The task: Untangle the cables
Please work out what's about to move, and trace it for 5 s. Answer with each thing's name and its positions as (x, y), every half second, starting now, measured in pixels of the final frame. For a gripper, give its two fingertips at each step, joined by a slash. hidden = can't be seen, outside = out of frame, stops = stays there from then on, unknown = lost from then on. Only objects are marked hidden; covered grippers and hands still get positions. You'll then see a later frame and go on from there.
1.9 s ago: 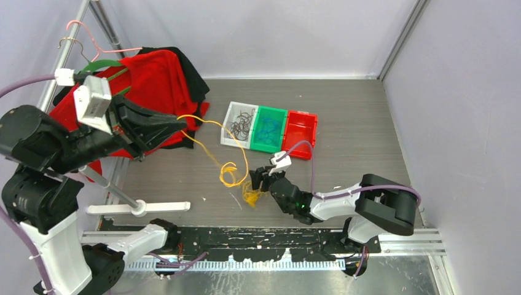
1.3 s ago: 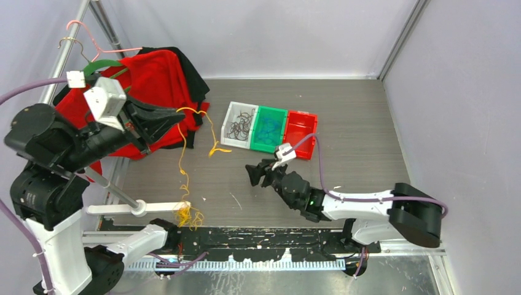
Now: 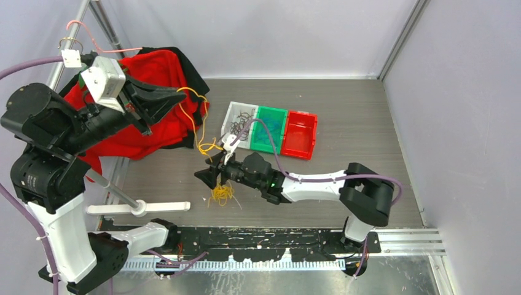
yellow cable: (201, 130) (168, 100) (164, 108) (194, 115) (201, 137) (206, 140) (211, 141) (210, 145) (231, 133) (266, 127) (292, 131)
yellow cable: (221, 192) (227, 190) (234, 194) stops
yellow cable: (221, 194) (227, 192) (234, 195) stops
robot's left gripper: (187, 89)/(187, 90) (138, 47)/(139, 48) (120, 37)/(122, 38) (181, 78)/(182, 78) (191, 88)/(191, 89) (196, 98)/(197, 99) (197, 100)/(198, 100) (200, 104)/(200, 104) (212, 113)/(213, 114) (210, 127)/(223, 141) (206, 143)/(217, 160)
robot's right gripper: (195, 173)/(205, 161) (218, 183)/(226, 176) (225, 184)/(239, 173) (210, 157)/(226, 135) (204, 150)/(216, 136) (203, 150)/(205, 148) (222, 161)/(237, 141) (199, 149)/(210, 133) (226, 127)/(227, 127) (279, 98)/(279, 98) (291, 102)/(291, 102)

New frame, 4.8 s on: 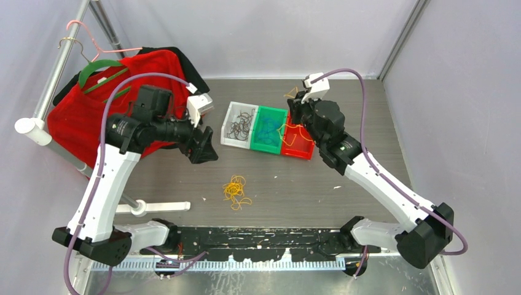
yellow cable: (291, 128) (295, 138) (297, 139) (300, 139) (303, 137) stops
yellow cable: (235, 190) (235, 190) (235, 190) (235, 190) (235, 190) (235, 190) (233, 189) (225, 185) (216, 180) (221, 178) (219, 173)
yellow cable: (236, 192) (236, 192) (236, 192) (236, 192) (236, 192) (236, 193) (233, 192) (225, 188) (218, 182) (225, 181) (221, 175)
robot's left gripper: (207, 140)/(218, 157) (205, 146)/(215, 164) (204, 150)/(214, 165) (203, 152)/(211, 163) (212, 173)/(218, 179) (213, 167)/(219, 172) (208, 166)/(215, 172) (209, 164)/(216, 171) (211, 168)/(219, 176) (216, 172)/(217, 172) (208, 162)/(209, 163)
robot's right gripper: (289, 99)/(290, 99) (296, 108)/(296, 108) (297, 121)/(304, 120) (296, 117)/(308, 118) (278, 139)/(290, 137) (243, 178)/(253, 172) (237, 179)/(239, 177) (231, 164)/(231, 164) (222, 167)/(222, 167) (222, 168)/(222, 168) (229, 165)/(229, 165)

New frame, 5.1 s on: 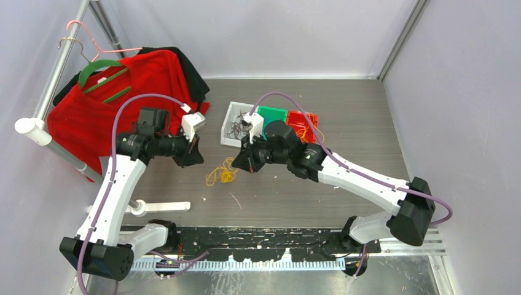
yellow cable: (223, 171) (217, 173) (213, 176) (218, 177) (222, 178) (229, 178) (222, 176) (215, 174) (212, 172) (212, 168) (211, 165)
yellow cable: (225, 176) (219, 179) (217, 186) (222, 186) (228, 187) (238, 189) (228, 187) (219, 185) (216, 185) (216, 181) (215, 179)
robot's left gripper: (204, 160)/(204, 160) (205, 161)/(214, 176) (210, 162)/(216, 176) (212, 168)/(213, 168) (207, 162)/(207, 162) (205, 158)/(210, 167) (207, 161)/(216, 178) (212, 169)/(214, 176) (212, 169)/(213, 172) (213, 164)/(216, 174) (214, 159)/(214, 160)
robot's right gripper: (233, 164)/(233, 164) (230, 161)/(230, 161) (218, 165)/(218, 165) (217, 168)/(217, 167) (226, 166)/(226, 166) (228, 160)/(229, 160) (214, 157)/(214, 157) (211, 159)/(211, 159) (210, 154)/(210, 154) (205, 147)/(205, 147) (205, 147)/(206, 146)

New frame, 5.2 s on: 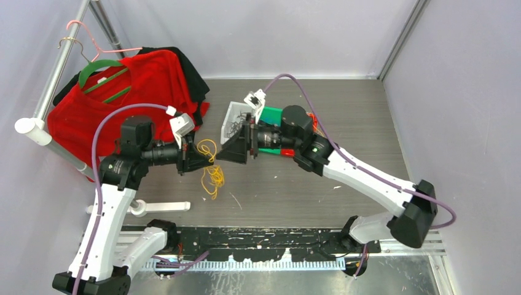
yellow cable: (210, 164) (208, 157) (205, 152) (203, 143) (200, 131) (189, 113) (177, 97) (176, 99) (165, 110) (146, 121) (128, 131)
yellow cable: (215, 178) (212, 174) (204, 169) (219, 174) (231, 177) (221, 168) (203, 158) (203, 184) (220, 198) (229, 199) (238, 200)
robot's left gripper: (213, 160)/(214, 161) (215, 159)/(215, 159) (216, 159)/(216, 159) (213, 150)/(213, 150) (208, 131)/(208, 132) (193, 100)/(193, 101) (181, 80)/(182, 80) (189, 93)/(190, 93) (191, 96)/(191, 97) (171, 78)/(172, 79) (107, 77)/(108, 78)
robot's right gripper: (216, 156)/(221, 147) (220, 174)/(227, 156) (201, 169)/(206, 157) (210, 174)/(211, 171) (231, 184)/(233, 182) (247, 194)/(250, 191) (249, 192)/(258, 185) (205, 167)/(217, 149) (210, 166)/(217, 157) (228, 188)/(233, 183) (238, 193)/(246, 186)

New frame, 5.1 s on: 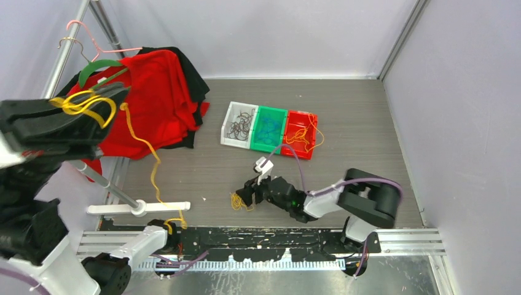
yellow cable: (122, 134) (187, 107) (192, 123) (196, 128) (198, 128) (196, 127) (207, 125) (277, 132) (287, 130) (296, 132) (294, 139)
robot's left gripper: (128, 76)/(129, 78) (197, 100)/(197, 100) (204, 115)/(204, 115) (205, 119)/(205, 119) (205, 119)/(205, 120) (205, 119)/(206, 119) (207, 127)/(207, 128) (210, 160)/(220, 172) (202, 158)/(214, 173) (198, 159)/(210, 175) (196, 159)/(209, 175)
robot's right gripper: (236, 191)/(248, 181) (224, 167)/(236, 147) (205, 164)/(216, 144) (205, 159)/(215, 143) (225, 154)/(240, 134) (208, 162)/(220, 140) (221, 128)/(221, 128) (275, 102)/(275, 102) (293, 97)/(293, 97) (299, 103)/(299, 103) (300, 120)/(305, 120)

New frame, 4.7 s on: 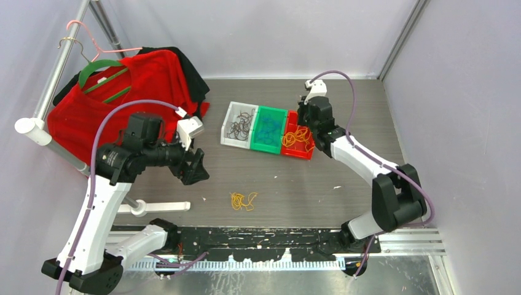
robot's left gripper: (197, 159)/(209, 175) (197, 159)/(209, 175) (196, 157)/(208, 173) (196, 157)/(208, 173) (196, 156)/(208, 173) (197, 156)/(209, 172) (197, 156)/(209, 172) (196, 157)/(208, 173) (195, 158)/(207, 174) (190, 152)/(207, 167) (188, 151)/(205, 165)
robot's right gripper: (300, 110)/(300, 110) (297, 112)/(307, 111) (292, 115)/(301, 116) (291, 137)/(293, 137) (302, 122)/(302, 122) (294, 131)/(303, 130) (295, 112)/(305, 112) (295, 121)/(297, 122) (299, 130)/(304, 130) (276, 115)/(299, 112) (235, 198)/(246, 186)

